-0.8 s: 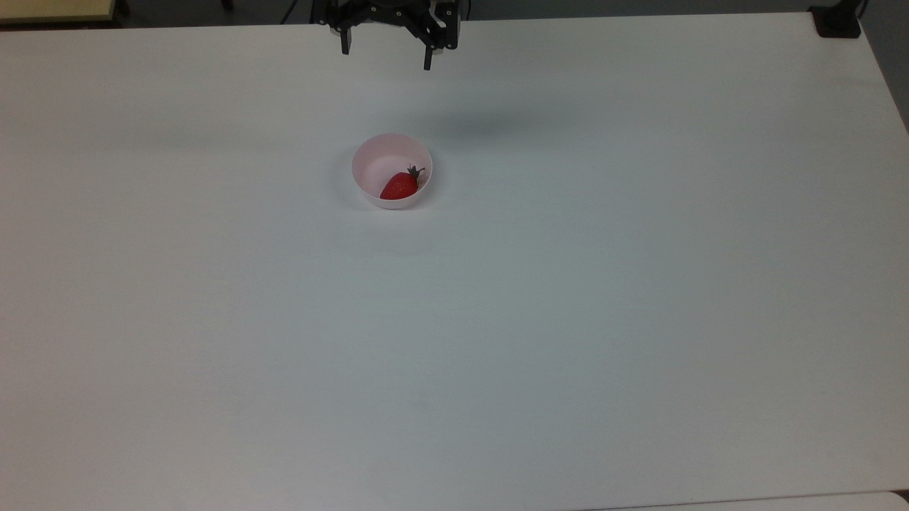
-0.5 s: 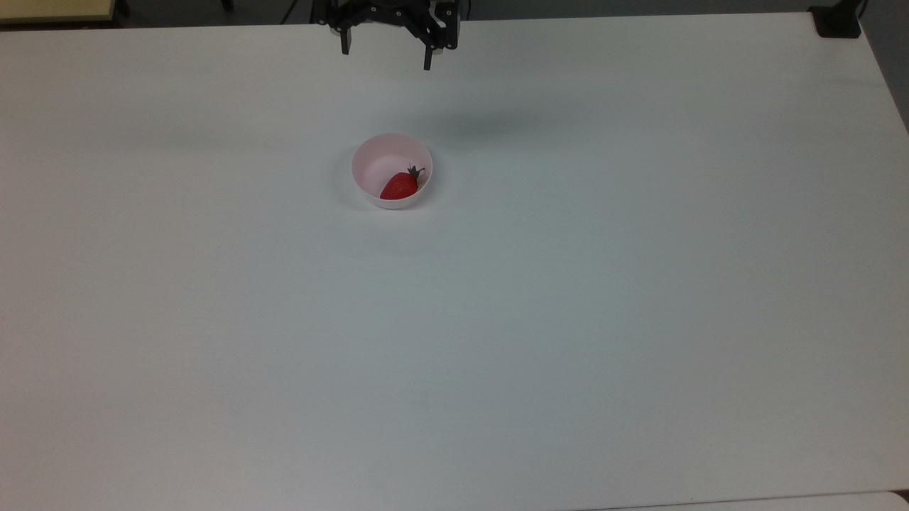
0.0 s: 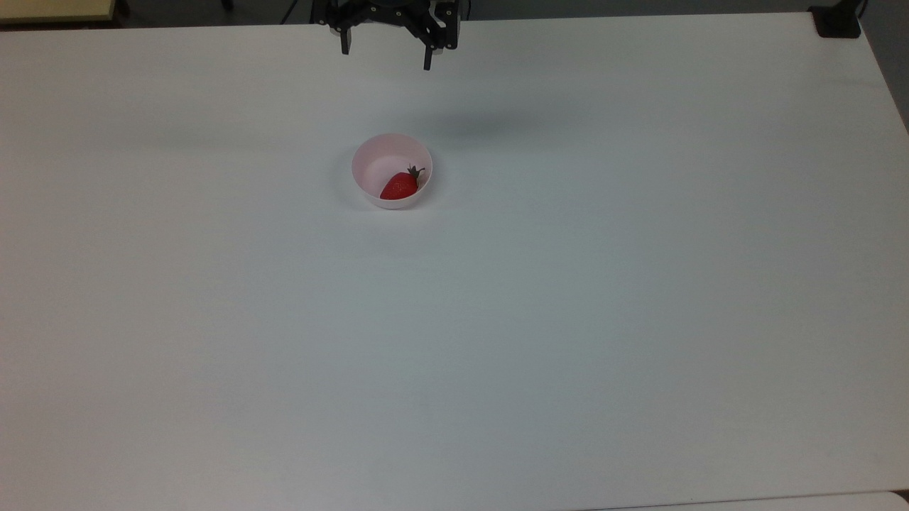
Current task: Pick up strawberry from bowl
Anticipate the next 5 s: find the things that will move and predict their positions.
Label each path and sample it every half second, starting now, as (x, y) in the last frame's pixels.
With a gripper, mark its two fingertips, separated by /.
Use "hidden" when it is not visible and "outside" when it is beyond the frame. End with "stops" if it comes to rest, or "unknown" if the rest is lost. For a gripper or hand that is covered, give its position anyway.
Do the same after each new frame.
gripper: (351, 54)/(424, 66) (341, 54)/(413, 67) (335, 88)/(402, 102) (353, 138)/(407, 151) (371, 162)/(412, 175) (378, 179)/(417, 194) (380, 183)/(413, 196) (377, 173)/(405, 184) (368, 158)/(401, 170) (371, 175)/(407, 187) (377, 184)/(410, 195)

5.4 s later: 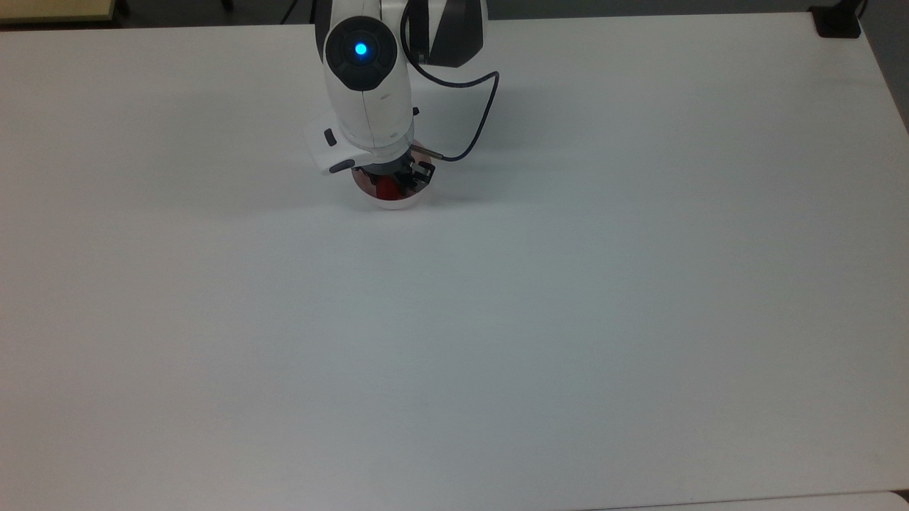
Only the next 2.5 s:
red strawberry: (389, 182) (381, 157) (294, 184) (240, 221) (220, 227) (232, 229)
gripper: (382, 188)/(407, 196) (375, 160)/(402, 168) (289, 180)/(319, 184) (235, 226)/(264, 230) (224, 208)/(289, 216) (308, 90)/(383, 94)

